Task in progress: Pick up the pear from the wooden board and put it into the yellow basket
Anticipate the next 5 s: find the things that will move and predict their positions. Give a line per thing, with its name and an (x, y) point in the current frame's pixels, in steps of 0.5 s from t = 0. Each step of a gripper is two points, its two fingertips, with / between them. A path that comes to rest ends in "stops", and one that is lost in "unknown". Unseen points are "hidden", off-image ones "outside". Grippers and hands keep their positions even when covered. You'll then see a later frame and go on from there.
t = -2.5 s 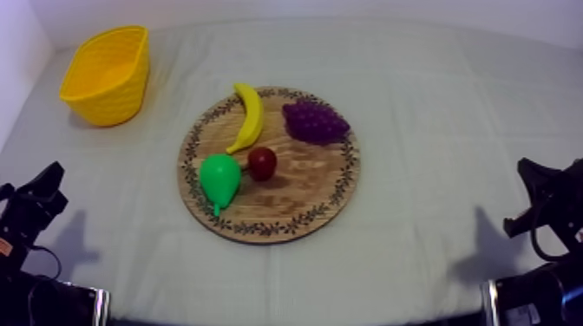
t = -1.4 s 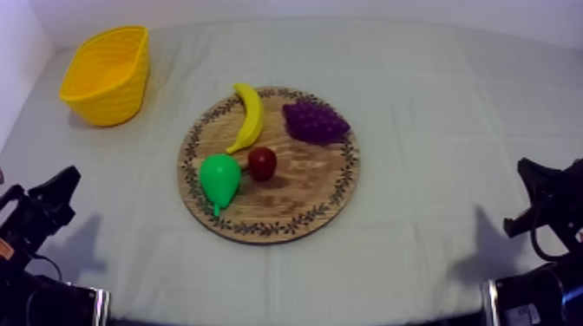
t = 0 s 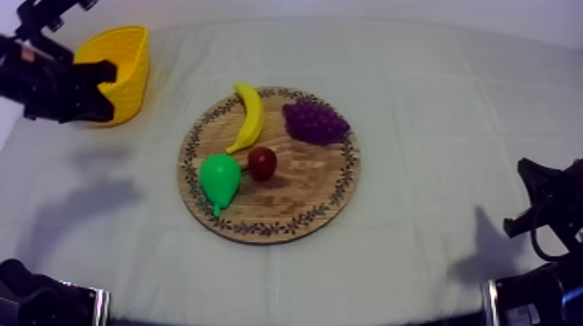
green toy pear: (220, 180) (220, 180) (220, 180) (220, 180) (220, 180) (220, 180) (218, 180) (217, 178) (220, 163) (211, 125) (198, 89)
robot's left gripper: (108, 123)/(108, 123) (180, 101)/(180, 101) (181, 106)/(204, 108) (166, 113)/(221, 117) (165, 136)/(226, 144) (172, 168)/(229, 179) (188, 175)/(240, 188) (196, 177)/(235, 187) (201, 158)/(239, 170) (190, 119)/(229, 130) (184, 90)/(223, 99)

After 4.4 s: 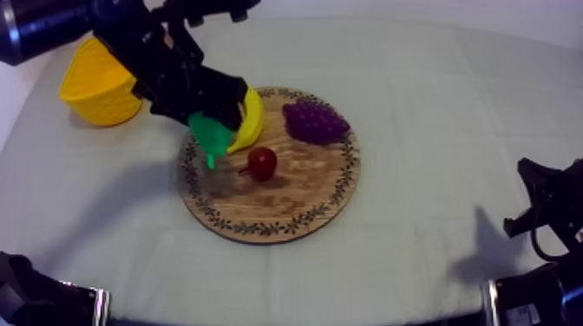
green toy pear: (212, 132) (208, 97) (159, 61) (118, 33) (108, 37) (97, 41) (96, 48) (109, 57) (121, 66) (118, 70) (118, 74)
robot's left gripper: (192, 127)/(232, 137) (188, 93)/(228, 102) (153, 64)/(190, 68) (99, 35)/(132, 31) (66, 19)/(97, 11) (67, 34)/(96, 26) (85, 64)/(112, 57) (92, 71)/(119, 63) (87, 75)/(127, 64) (81, 73)/(123, 61) (67, 58)/(111, 44)

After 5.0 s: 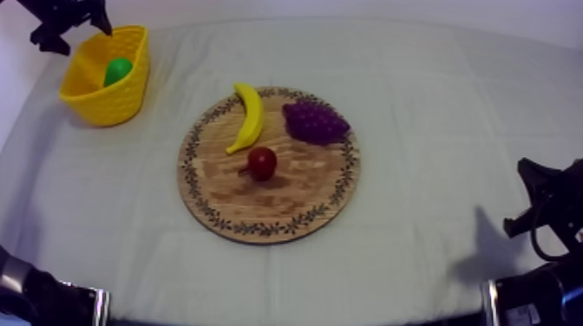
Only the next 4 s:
green toy pear: (118, 74) (119, 81) (117, 89) (118, 87) (119, 86) (117, 89) (120, 83) (118, 86) (117, 88)
robot's left gripper: (67, 58)/(111, 44) (30, 57)/(76, 38) (7, 64)/(53, 41) (2, 70)/(33, 54) (4, 99)/(22, 89) (26, 134)/(33, 131) (47, 168)/(48, 168) (55, 177)/(55, 177) (53, 173)/(53, 173)

